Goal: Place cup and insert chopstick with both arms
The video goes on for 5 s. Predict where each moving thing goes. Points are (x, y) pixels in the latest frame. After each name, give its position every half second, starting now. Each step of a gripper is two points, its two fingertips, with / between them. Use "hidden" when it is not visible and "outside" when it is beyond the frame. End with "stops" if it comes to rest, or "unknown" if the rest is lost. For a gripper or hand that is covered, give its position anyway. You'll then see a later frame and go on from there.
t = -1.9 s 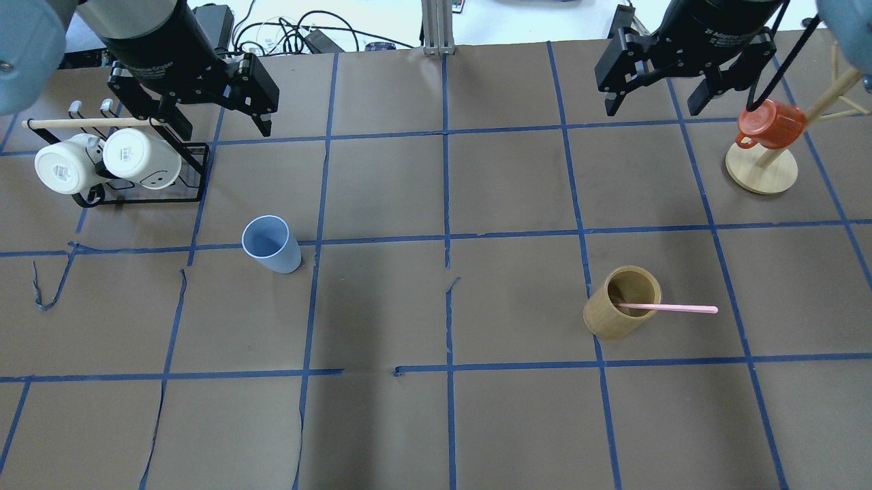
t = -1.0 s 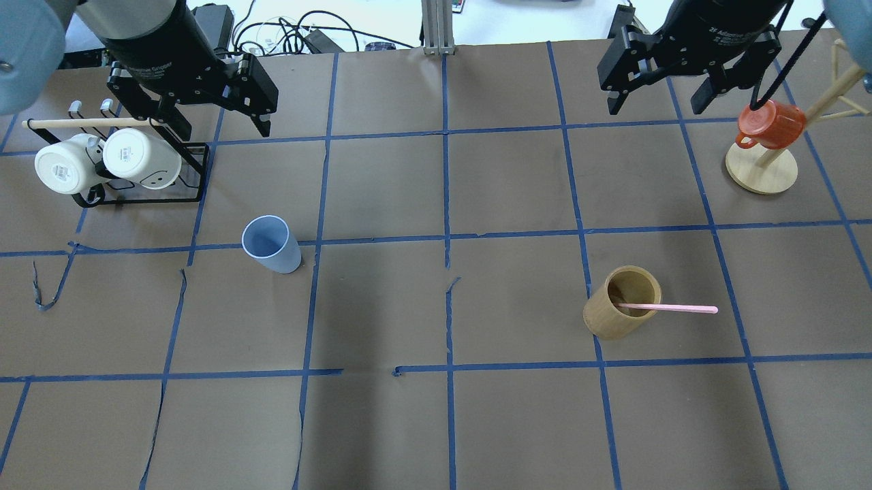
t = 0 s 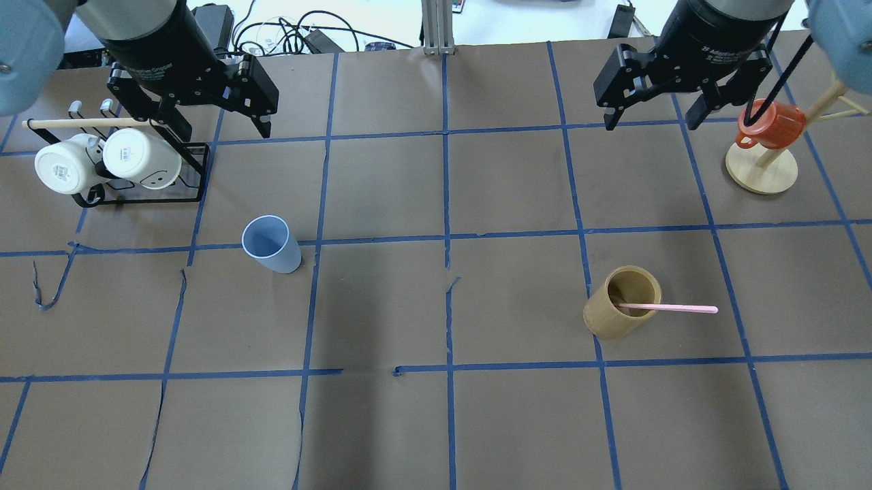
robot's left gripper: (192, 136)/(265, 132) (192, 136)/(264, 131) (191, 136)/(264, 131) (191, 136)/(264, 131) (191, 136)/(264, 131) (191, 137)/(264, 132) (207, 169)/(275, 165) (243, 218)/(301, 215) (260, 241)/(313, 239) (268, 232)/(318, 232) (278, 238)/(316, 240)
robot's right gripper: (611, 124)/(687, 123) (613, 108)/(691, 108) (618, 108)/(696, 103) (622, 138)/(688, 115) (627, 171)/(678, 135) (624, 178)/(671, 137) (640, 203)/(677, 158) (656, 270)/(686, 222) (659, 301)/(689, 253) (670, 321)/(699, 275) (672, 328)/(697, 285)

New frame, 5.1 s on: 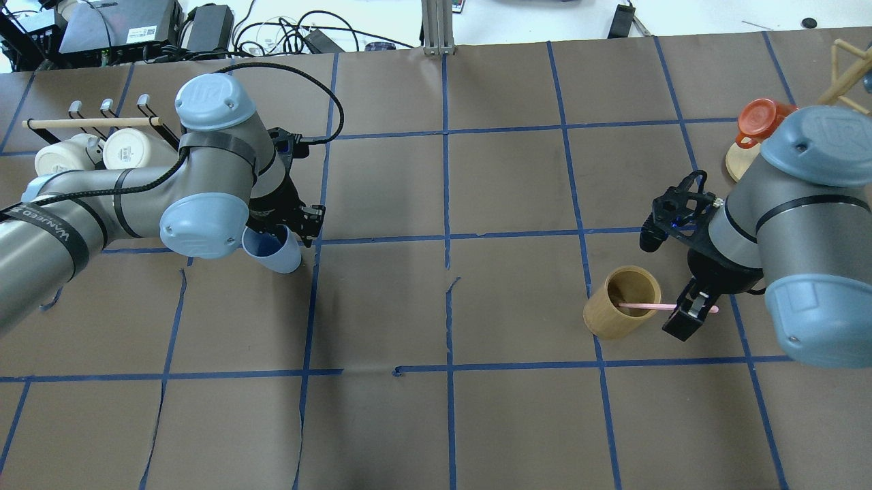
light blue cup: (272, 244) (276, 238) (291, 216) (360, 200) (418, 204) (443, 208) stops
pink chopstick: (662, 308) (662, 308) (662, 308) (662, 308) (663, 306) (667, 297) (679, 277) (695, 258) (632, 210) (569, 162) (493, 152)
robot's left gripper: (282, 239)/(312, 240) (295, 235)/(297, 235) (310, 209)/(312, 208) (380, 191)/(383, 190) (440, 197)/(443, 196) (459, 202)/(461, 202) (450, 192)/(467, 191) (379, 147)/(436, 141) (278, 142)/(345, 135) (204, 163)/(276, 158) (198, 163)/(270, 158)
robot's right gripper: (672, 329)/(697, 287) (676, 326)/(693, 299) (683, 320)/(691, 306) (683, 320)/(691, 308) (685, 317)/(688, 313) (692, 306)/(694, 302) (712, 284)/(714, 280) (733, 266)/(736, 262) (715, 202)/(719, 198) (595, 166)/(600, 163) (508, 158)/(513, 155)

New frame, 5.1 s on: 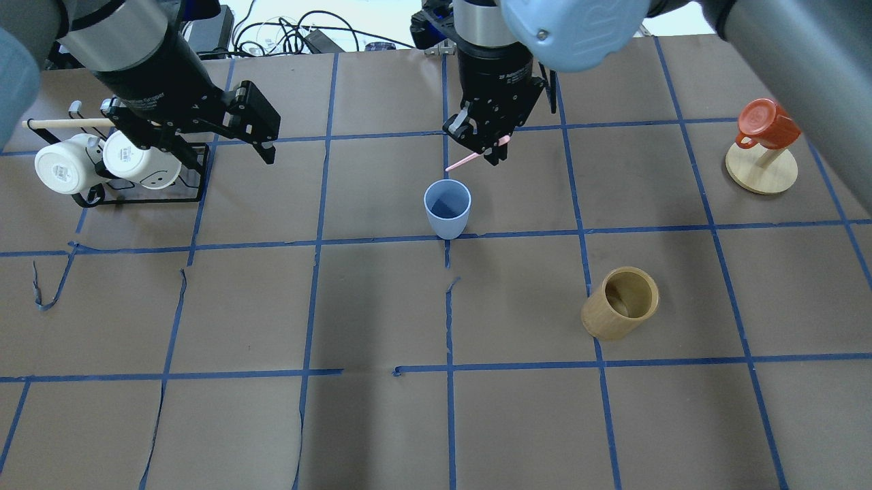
pink chopstick: (478, 154) (469, 169) (466, 181) (464, 189) (464, 196) (471, 204) stops
robot's right gripper: (496, 161)/(501, 158) (483, 175)/(487, 172) (483, 185)/(487, 182) (479, 193)/(483, 189) (476, 200)/(479, 197) (468, 200)/(482, 188) (459, 164)/(486, 141) (527, 84)/(582, 53) (606, 90)/(678, 71) (611, 110)/(685, 96) (621, 110)/(697, 97)

